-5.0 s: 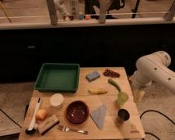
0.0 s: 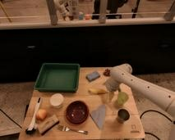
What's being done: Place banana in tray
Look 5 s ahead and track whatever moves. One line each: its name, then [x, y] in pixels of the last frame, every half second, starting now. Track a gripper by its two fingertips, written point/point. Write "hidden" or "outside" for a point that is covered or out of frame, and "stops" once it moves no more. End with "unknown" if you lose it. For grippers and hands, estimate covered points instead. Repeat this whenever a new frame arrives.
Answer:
robot's right gripper: [108, 102]/[104, 86] [107, 103]/[104, 88] [108, 104]/[104, 89] [108, 104]/[104, 91] [108, 103]/[106, 93] [108, 99]/[108, 97] [108, 97]/[108, 96] [107, 99]/[105, 92] [107, 102]/[104, 89] [104, 98]/[102, 90] [104, 103]/[101, 90]

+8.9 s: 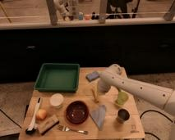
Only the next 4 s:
yellow banana: [95, 95] [95, 95] [96, 95] [96, 95] [96, 95] [97, 96] [96, 95] [94, 94] [89, 90]
robot's right gripper: [100, 102]/[97, 86] [100, 102]/[96, 86] [100, 101]/[93, 87] [100, 102]/[92, 88] [99, 99]/[95, 93] [99, 96]/[98, 95] [98, 95]/[97, 94] [97, 92]/[96, 92] [92, 88]/[92, 87]

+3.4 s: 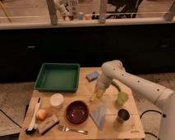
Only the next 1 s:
yellow banana: [95, 95] [90, 91] [87, 89]
robot's right gripper: [97, 94]/[96, 93] [94, 89]/[93, 88] [87, 85]/[86, 84]

